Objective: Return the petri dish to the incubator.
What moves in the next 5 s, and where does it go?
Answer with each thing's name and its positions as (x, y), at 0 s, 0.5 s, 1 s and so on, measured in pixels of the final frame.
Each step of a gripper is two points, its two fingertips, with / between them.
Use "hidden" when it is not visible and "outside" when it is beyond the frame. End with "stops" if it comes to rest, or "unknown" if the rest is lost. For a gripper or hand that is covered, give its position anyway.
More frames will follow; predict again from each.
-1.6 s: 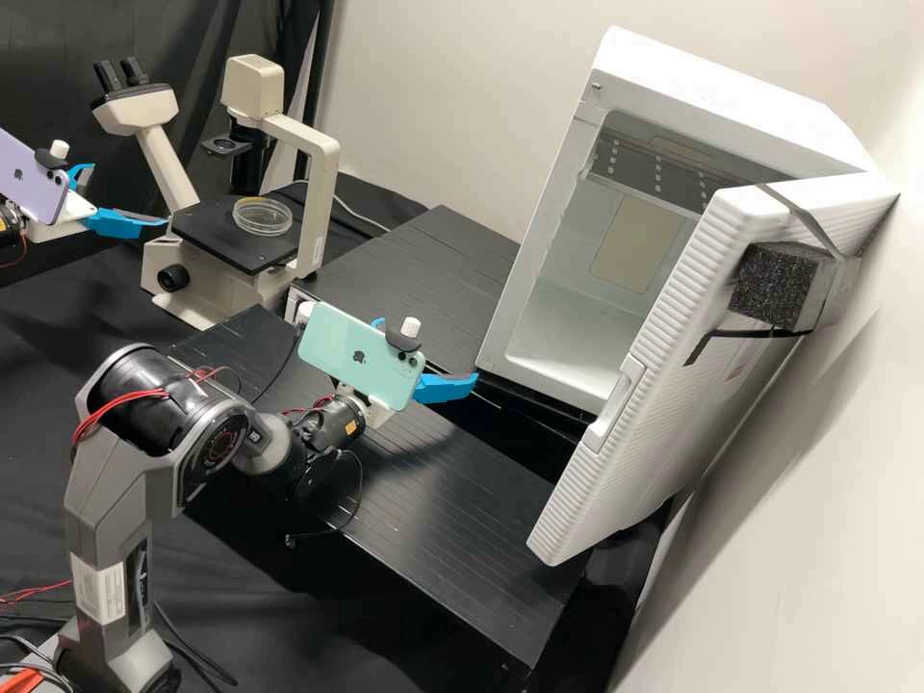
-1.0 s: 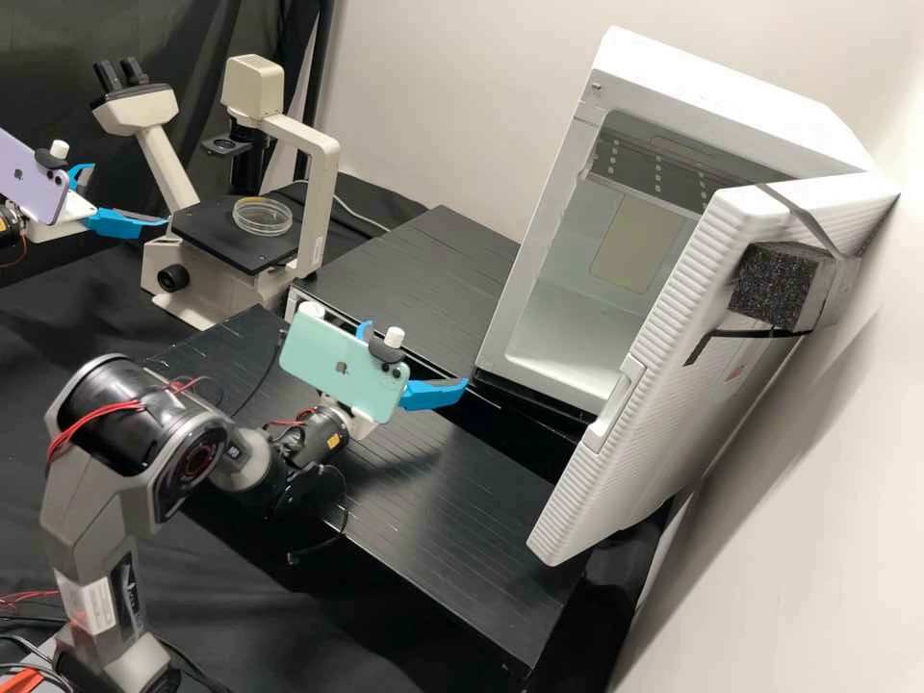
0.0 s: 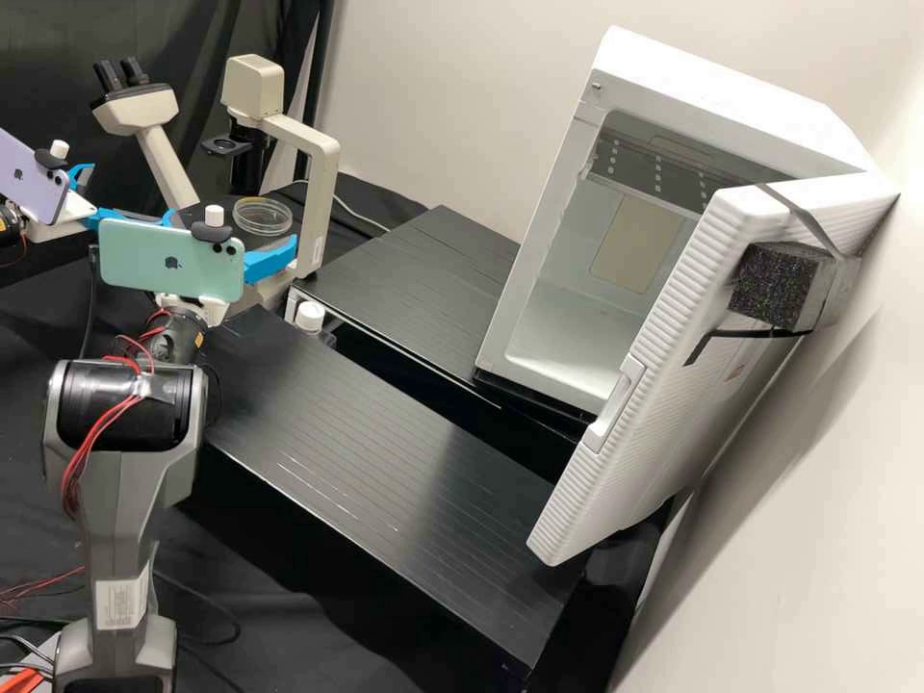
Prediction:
robot's right gripper: (290, 246)/(174, 220) (280, 222)/(170, 197) (284, 224)/(183, 200) (295, 235)/(201, 206) (298, 244)/(208, 212) (295, 234)/(205, 205) (301, 239)/(215, 207) (308, 246)/(225, 217) (297, 244)/(237, 224) stops

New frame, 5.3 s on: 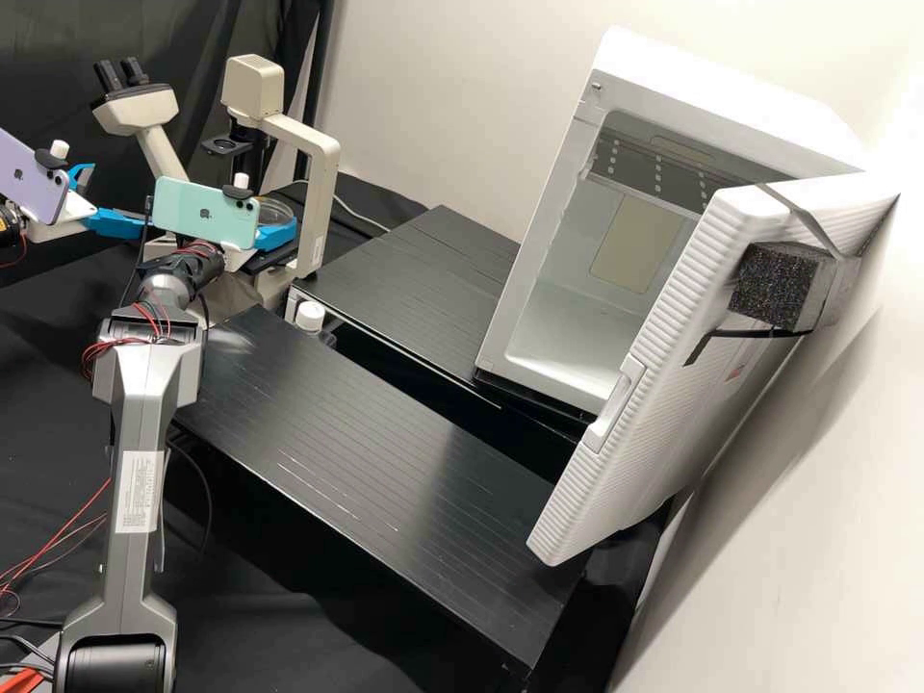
clear petri dish: (263, 217) (269, 222) (260, 238) (270, 256) (346, 300) (472, 375) (527, 378) (582, 381) (606, 375) (622, 371) hidden
robot's right gripper: (297, 246)/(236, 227) (303, 243)/(241, 228) (296, 239)/(229, 226) (308, 263)/(235, 247) (385, 320)/(312, 287) (503, 404)/(444, 353) (585, 422)/(532, 367) (622, 415)/(571, 364) (640, 405)/(587, 355) (652, 397)/(596, 350) (648, 382)/(589, 339)

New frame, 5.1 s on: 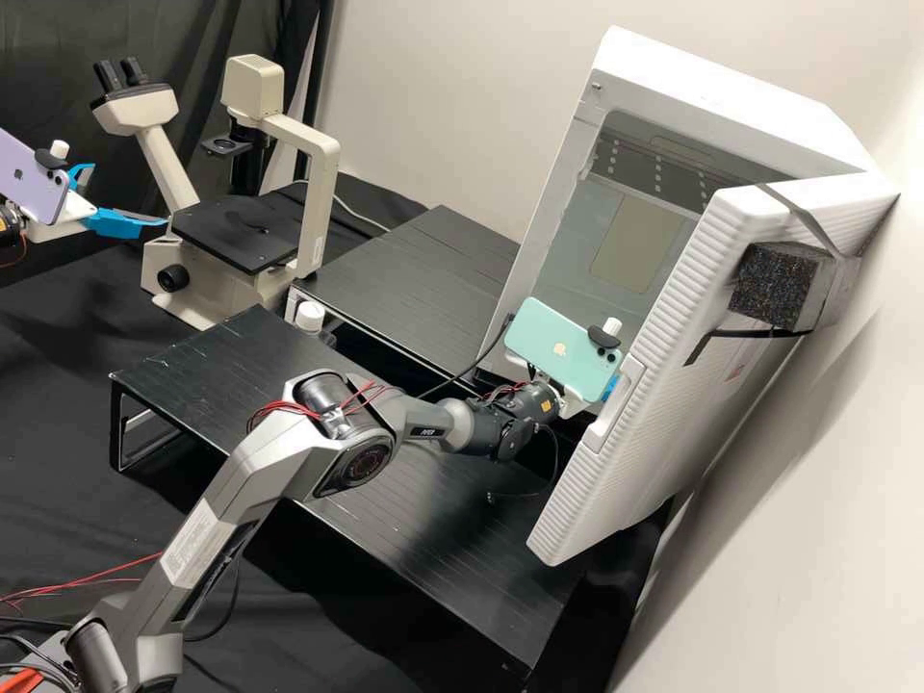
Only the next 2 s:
robot's right gripper: (649, 381)/(590, 339) (649, 371)/(591, 330) (659, 380)/(580, 323) (658, 381)/(579, 324) (648, 385)/(569, 326)

